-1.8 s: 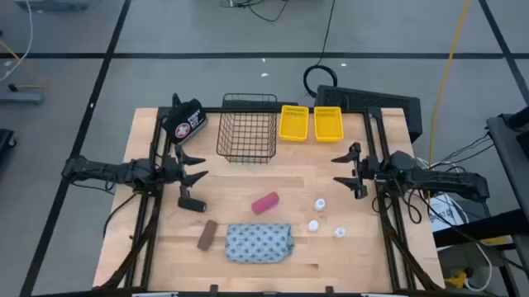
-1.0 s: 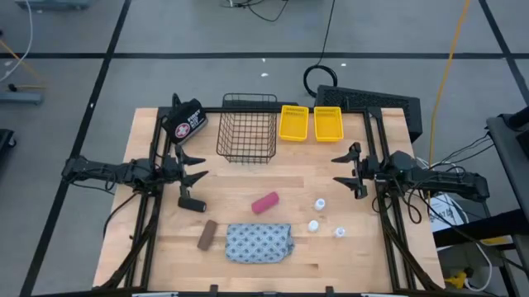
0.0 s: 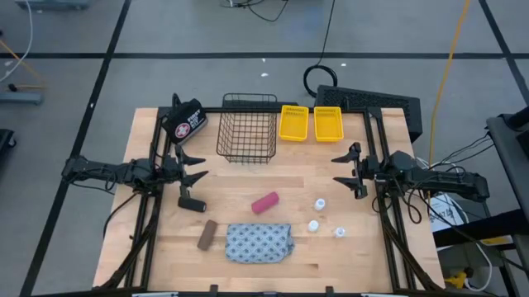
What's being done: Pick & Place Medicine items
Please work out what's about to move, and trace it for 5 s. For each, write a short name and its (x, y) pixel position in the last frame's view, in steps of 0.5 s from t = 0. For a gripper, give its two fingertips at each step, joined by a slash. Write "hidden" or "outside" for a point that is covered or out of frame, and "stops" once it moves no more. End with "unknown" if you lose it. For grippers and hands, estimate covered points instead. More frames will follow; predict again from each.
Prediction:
robot's right gripper: (332, 178)/(331, 163) (332, 178)/(331, 163) (332, 178)/(331, 163) (332, 178)/(331, 163) (332, 178)/(331, 163) (332, 178)/(331, 163) (342, 173)/(337, 158) (346, 171)/(338, 160) (349, 193)/(337, 178) (335, 224)/(331, 206) (344, 235)/(342, 218)

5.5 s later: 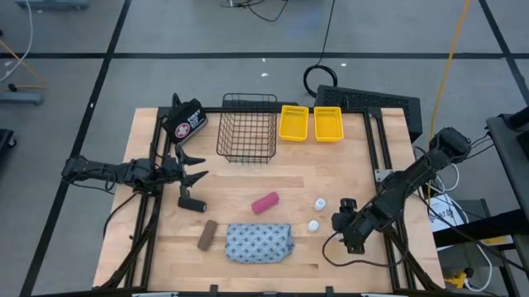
small white medicine bottle: (339, 233) (339, 233) (339, 233) (339, 232) (336, 224) (330, 205) (323, 170) hidden hidden hidden hidden
robot's right gripper: (341, 241)/(338, 224) (339, 239)/(337, 222) (339, 237)/(338, 224) (339, 235)/(338, 227) (337, 231)/(336, 223) (327, 209)/(327, 202) (316, 175)/(317, 168) (319, 120)/(323, 115) (327, 116)/(331, 112) (327, 116)/(331, 113) (322, 116)/(326, 112)

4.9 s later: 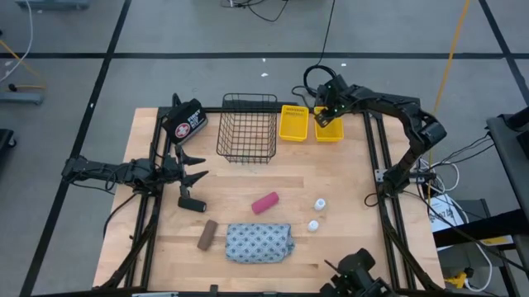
robot's right gripper: (323, 115)/(328, 111) (319, 116)/(323, 112) (320, 120)/(325, 116) (318, 118)/(323, 114) (318, 118)/(324, 113) (318, 117)/(325, 110) (318, 114)/(323, 105) (305, 140)/(307, 129) (306, 187)/(303, 175) (298, 199)/(294, 185) (304, 201)/(303, 181)

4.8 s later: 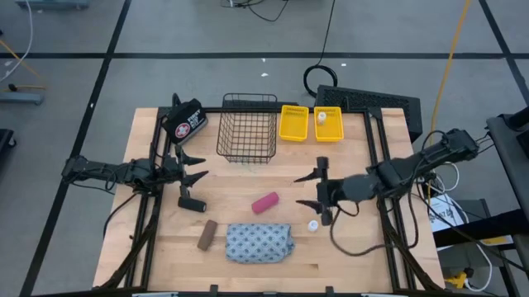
robot's right gripper: (298, 198)/(297, 180) (312, 203)/(312, 184) (319, 210)/(318, 192) (320, 211)/(319, 194) (319, 213)/(318, 197) (319, 209)/(318, 196) stops

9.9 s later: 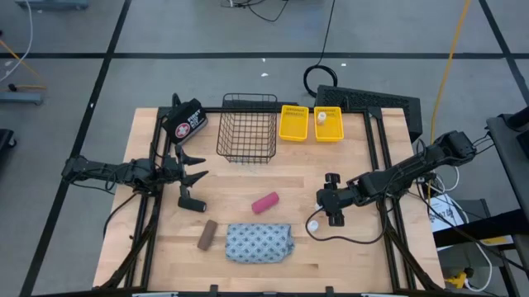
small white medicine bottle: (319, 205) (319, 205) (319, 205) (318, 204) (314, 193) (316, 166) (329, 129) (333, 121) stops
robot's right gripper: (320, 208)/(319, 197) (320, 208)/(319, 197) (320, 207)/(320, 198) (319, 207)/(319, 199) (313, 200)/(313, 193) (313, 167)/(316, 161) (326, 126)/(331, 122) (332, 120)/(337, 117) stops

